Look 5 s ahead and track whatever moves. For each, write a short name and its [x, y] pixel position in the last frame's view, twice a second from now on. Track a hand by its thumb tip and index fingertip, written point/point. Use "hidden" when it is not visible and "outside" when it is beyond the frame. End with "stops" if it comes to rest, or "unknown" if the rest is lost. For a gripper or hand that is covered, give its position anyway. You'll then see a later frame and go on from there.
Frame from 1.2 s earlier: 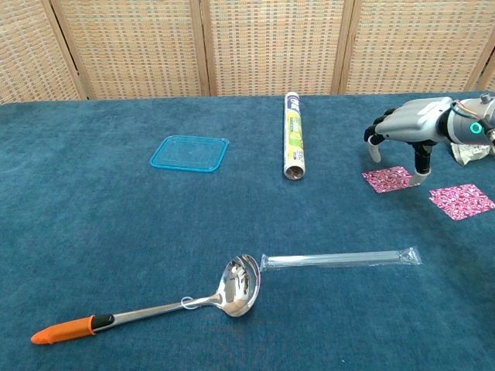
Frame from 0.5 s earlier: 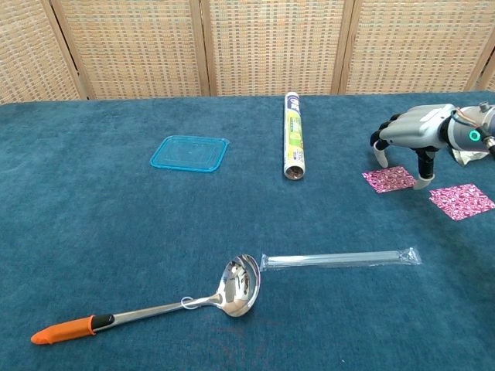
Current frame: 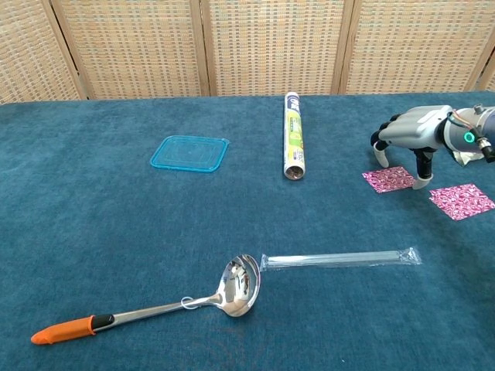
pink patterned card: [390, 179] [390, 179] [390, 179] [390, 179] [389, 179] [388, 179] [388, 176] [399, 172] [429, 174] [455, 183] [458, 194]
five-fingered robot hand: [415, 187]/[386, 165] [414, 188]/[386, 166] [415, 189]/[386, 166] [414, 189]/[386, 167] [413, 189]/[386, 167] [412, 188]/[386, 166] [412, 184]/[387, 163] [424, 181]/[397, 159] [456, 183]/[426, 160] [482, 191]/[455, 169] [486, 196]/[461, 174]

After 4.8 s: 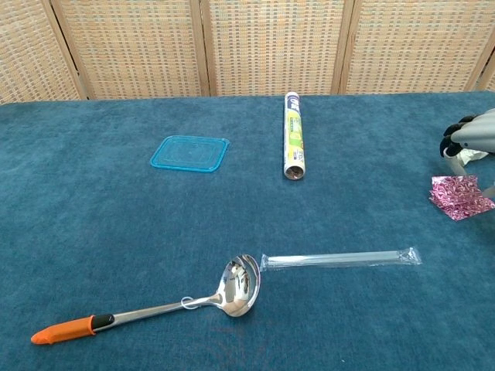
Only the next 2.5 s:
pink patterned card: [458, 190] [458, 200] stops
five-fingered robot hand: [484, 195]/[463, 175] [490, 198]/[458, 173] [493, 168]/[466, 148] [493, 143]/[484, 124] outside outside

